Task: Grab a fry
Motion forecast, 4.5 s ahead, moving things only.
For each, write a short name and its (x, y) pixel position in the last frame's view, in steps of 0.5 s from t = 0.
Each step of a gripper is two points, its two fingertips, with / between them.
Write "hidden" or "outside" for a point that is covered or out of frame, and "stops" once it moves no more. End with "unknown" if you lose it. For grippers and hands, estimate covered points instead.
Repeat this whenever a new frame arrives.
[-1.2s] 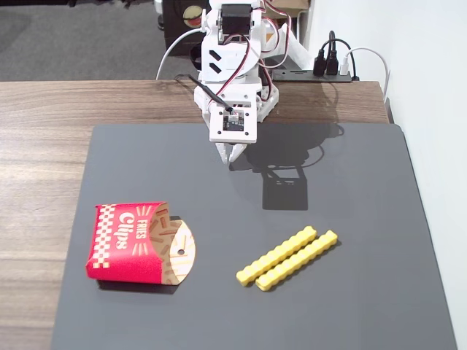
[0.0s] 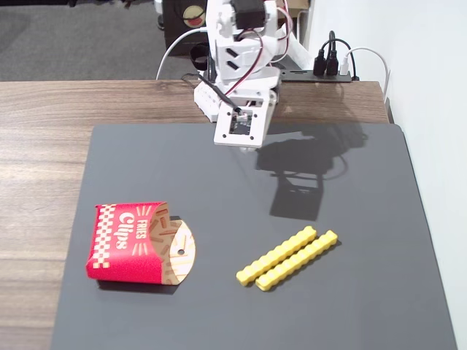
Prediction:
yellow crinkle fry: (297, 260) (297, 260) (297, 260) (297, 260) (297, 260) (297, 260) (296, 260) (297, 260) (281, 236) (251, 196)
gripper: (247, 151)/(247, 151) (270, 157)/(270, 157) (299, 181)/(299, 181) (317, 214)/(327, 220) (319, 236)/(340, 250) (318, 243)/(339, 257) (314, 248)/(334, 263) (313, 247)/(318, 250) (296, 225)/(301, 228) (250, 182)/(256, 183)

